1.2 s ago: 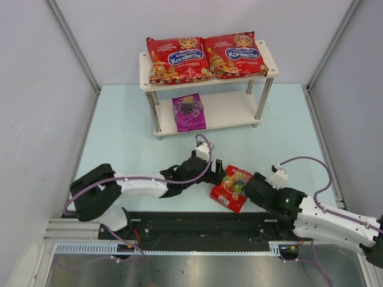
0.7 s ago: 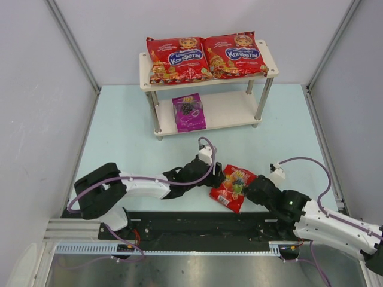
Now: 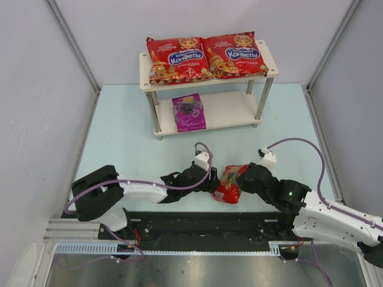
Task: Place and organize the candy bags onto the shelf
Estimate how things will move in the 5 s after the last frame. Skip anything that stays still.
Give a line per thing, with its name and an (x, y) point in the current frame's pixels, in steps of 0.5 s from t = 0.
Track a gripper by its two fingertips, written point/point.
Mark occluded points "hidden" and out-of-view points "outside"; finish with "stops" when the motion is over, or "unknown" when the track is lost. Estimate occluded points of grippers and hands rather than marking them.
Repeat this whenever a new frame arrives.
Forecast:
small red candy bag: (231, 184) (222, 178) (212, 176) (201, 176) (194, 177) (192, 177) (192, 177) (192, 177) (198, 171) (217, 150) (228, 127)
robot's left gripper: (209, 177)/(220, 182) (200, 178)/(211, 181) (175, 175)/(184, 174) (165, 176)/(173, 174) (161, 174)/(171, 172) (168, 180)/(182, 179) (174, 182)/(187, 181) (175, 185)/(184, 185) (184, 184)/(184, 184) (207, 160)/(207, 160) (218, 133)/(218, 133)
robot's right gripper: (237, 179)/(237, 179) (218, 173)/(218, 173) (204, 171)/(208, 172) (179, 169)/(189, 167) (208, 165)/(222, 166) (202, 185)/(216, 184) (197, 187)/(209, 186) (200, 186)/(203, 186) (206, 182)/(206, 182) (229, 156)/(229, 156) (238, 131)/(238, 131)

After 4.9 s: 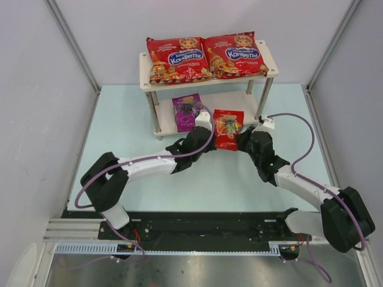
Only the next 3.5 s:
small red candy bag: (227, 130) (228, 116) (223, 107) (221, 106) stops
robot's left gripper: (216, 136)/(216, 136) (219, 125)/(219, 125) (216, 115)/(216, 115) (215, 113)/(215, 113) (211, 113)/(225, 116) (209, 113)/(227, 117) (212, 133)/(230, 139) (175, 158)/(194, 158)
robot's right gripper: (236, 135)/(236, 135) (237, 119)/(237, 119) (232, 108)/(232, 108) (231, 107)/(231, 107) (227, 104)/(234, 106) (230, 101)/(238, 104) (237, 116)/(246, 119) (241, 135)/(259, 139)

